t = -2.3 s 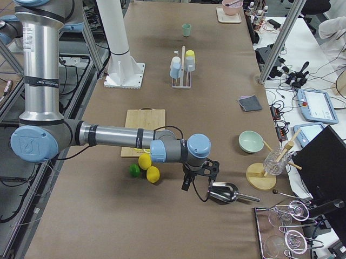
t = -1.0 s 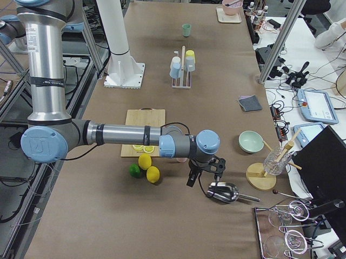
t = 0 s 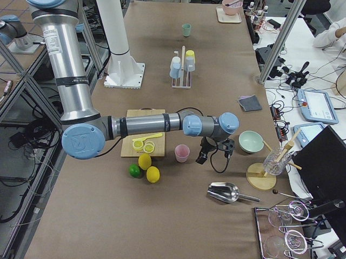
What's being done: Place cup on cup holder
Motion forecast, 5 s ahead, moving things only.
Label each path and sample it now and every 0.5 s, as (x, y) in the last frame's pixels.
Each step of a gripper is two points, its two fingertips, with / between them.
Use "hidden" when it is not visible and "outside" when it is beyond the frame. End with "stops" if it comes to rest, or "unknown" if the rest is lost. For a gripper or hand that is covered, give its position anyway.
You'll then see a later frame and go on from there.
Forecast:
robot's left gripper: outside outside outside (202, 4)/(202, 10) (203, 12)/(201, 18) (200, 15)/(198, 21) (195, 20)/(194, 26) (192, 25)/(192, 30) (191, 28)/(190, 33) stops
robot's right gripper: (201, 147)/(198, 161) (197, 143)/(196, 157) (194, 145)/(194, 159) (196, 144)/(196, 158) (196, 146)/(196, 161) (196, 146)/(195, 160) (194, 146)/(194, 160) (191, 146)/(190, 159) (188, 146)/(188, 160) (184, 148)/(184, 163) (182, 149)/(181, 163)

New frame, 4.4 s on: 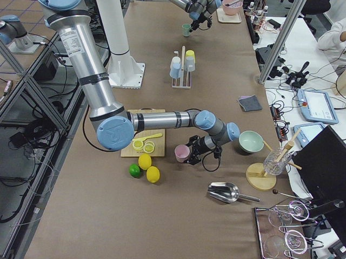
pink cup: (182, 153) (182, 153) (181, 153) (182, 153) (182, 154) (183, 154) (187, 153) (191, 150) (195, 143) (197, 134) (199, 127)
green cup: (187, 30) (187, 30) (187, 30) (186, 30) (186, 30) (186, 30) (186, 27) (188, 21) (192, 13) (196, 7) (199, 4)
robot's left gripper: (190, 29)/(190, 33) (190, 30)/(190, 35) (189, 31)/(189, 36) (188, 31)/(187, 35) (186, 32)/(185, 36) (185, 32)/(184, 36) (184, 31)/(183, 34) (187, 25)/(186, 28) (192, 17)/(190, 21) (199, 10)/(196, 14) (203, 8)/(200, 12)
robot's right gripper: (185, 148)/(184, 162) (182, 149)/(182, 163) (181, 150)/(181, 164) (180, 151)/(180, 164) (179, 152)/(179, 163) (182, 152)/(181, 163) (187, 151)/(187, 162) (192, 148)/(192, 160) (196, 138)/(196, 150) (199, 127)/(199, 139) (199, 124)/(200, 135)

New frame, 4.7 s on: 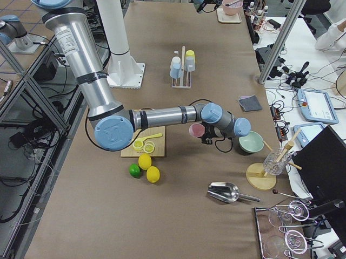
pink cup: (197, 130) (199, 125) (202, 121) (204, 112) (206, 99) (208, 86) (208, 78) (208, 71) (207, 65) (203, 62) (199, 59)
robot's left gripper: (201, 9)/(197, 13) (205, 8)/(201, 13) (208, 9)/(204, 14) (209, 10)/(204, 14) (208, 9)/(204, 14) (206, 9)/(202, 14) stops
robot's right gripper: (199, 126)/(199, 137) (200, 122)/(201, 133) (203, 116)/(206, 127) (205, 106)/(206, 117) (210, 88)/(210, 98) (210, 78)/(212, 86) (208, 65)/(211, 73) (206, 59)/(212, 63) (202, 63)/(210, 64) (196, 60)/(205, 60) (194, 56)/(202, 55)

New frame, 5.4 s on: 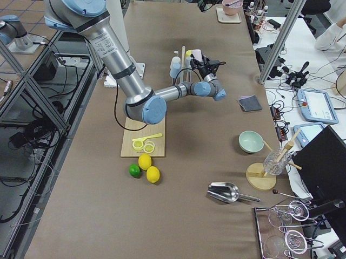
pink cup: (196, 57) (194, 58) (191, 58) (189, 60) (189, 66) (189, 71) stops
green cup: (202, 3) (202, 3) (202, 3) (202, 3) (202, 4) (204, 5) (208, 8) (207, 12) (200, 18) (191, 24) (185, 29)
robot's left gripper: (206, 8)/(202, 13) (206, 8)/(202, 13) (206, 8)/(202, 13) (206, 8)/(202, 13) (206, 9)/(202, 14) (207, 8)/(203, 13) (210, 9)/(206, 14) (212, 14)/(207, 17) (207, 19)/(202, 22) (197, 26)/(191, 28) (187, 26)/(181, 29)
robot's right gripper: (191, 55)/(200, 54) (187, 54)/(196, 53) (185, 55)/(193, 54) (184, 57)/(192, 56) (187, 59)/(198, 58) (192, 59)/(203, 59) (189, 66)/(199, 68) (191, 74)/(197, 81) (195, 84)/(195, 96) (193, 97)/(190, 111) (183, 114)/(181, 129)

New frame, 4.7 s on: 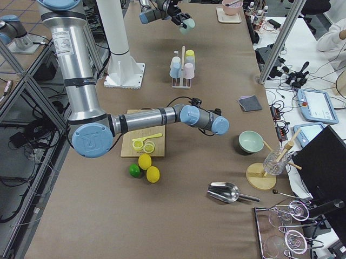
green cup: (187, 26) (184, 30) (181, 34) (179, 37) (179, 41) (180, 45) (180, 46) (178, 49) (176, 53) stops
robot's left gripper: (193, 27)/(187, 29) (184, 29)/(178, 32) (183, 31)/(177, 35) (184, 36)/(178, 40) (185, 40)/(179, 45) (185, 44)/(180, 48) (185, 45)/(180, 49) (185, 45)/(179, 50) (184, 46)/(178, 50) (185, 40)/(177, 46) (204, 20)/(195, 28)
robot's right gripper: (190, 103)/(188, 117) (178, 123)/(177, 138) (170, 140)/(173, 155) (171, 150)/(175, 166) (172, 158)/(175, 175) (180, 164)/(178, 181) (181, 166)/(177, 183) (182, 164)/(179, 181) (182, 163)/(180, 180) (182, 162)/(180, 179) (183, 161)/(182, 178)

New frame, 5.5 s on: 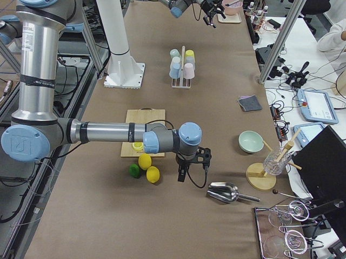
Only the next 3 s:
robot's left gripper: (225, 21)/(216, 29) (213, 28)/(205, 34) (202, 19)/(197, 25) (191, 8)/(190, 14) (185, 2)/(186, 6) outside/(187, 4) outside/(188, 4)
robot's right gripper: (183, 162)/(181, 179) (184, 163)/(181, 180) (183, 166)/(180, 183) (182, 167)/(180, 184) (183, 168)/(180, 185) (185, 168)/(182, 185) (186, 171)/(182, 189)

